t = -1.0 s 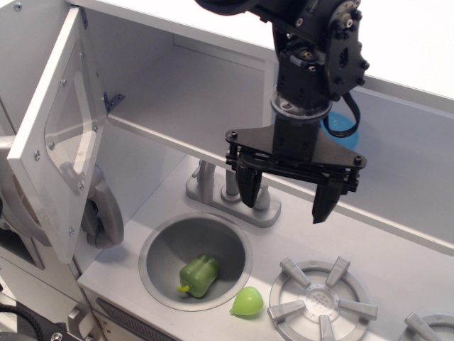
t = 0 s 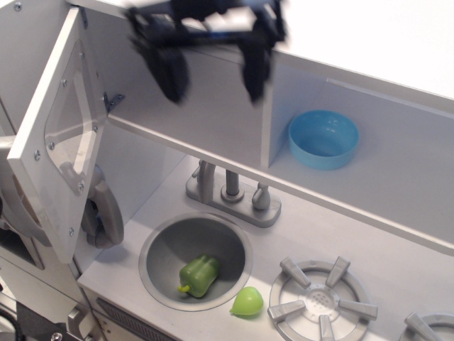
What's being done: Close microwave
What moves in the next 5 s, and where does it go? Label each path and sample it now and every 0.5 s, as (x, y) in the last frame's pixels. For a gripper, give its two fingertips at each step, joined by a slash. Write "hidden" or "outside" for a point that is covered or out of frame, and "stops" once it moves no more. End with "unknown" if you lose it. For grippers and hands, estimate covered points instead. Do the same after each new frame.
white microwave door: (62, 134) (62, 134) (62, 134) (62, 134) (83, 133) (137, 119) (160, 104) (160, 104) (160, 104) (165, 100) (172, 94)
black robot gripper: (176, 102)/(255, 102) (80, 84)/(154, 85) (4, 87)/(74, 96) (17, 100)/(84, 108) (54, 111)/(118, 115) (142, 121)/(215, 120) (233, 146)/(314, 149) (146, 154)/(218, 162) (92, 134)/(155, 140) (115, 110)/(178, 111) (138, 103)/(201, 103)

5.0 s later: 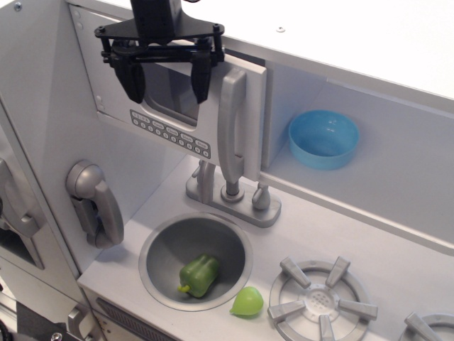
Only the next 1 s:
black robot gripper: (138, 103)/(201, 103) (146, 104)/(209, 103) (155, 105)/(217, 104)

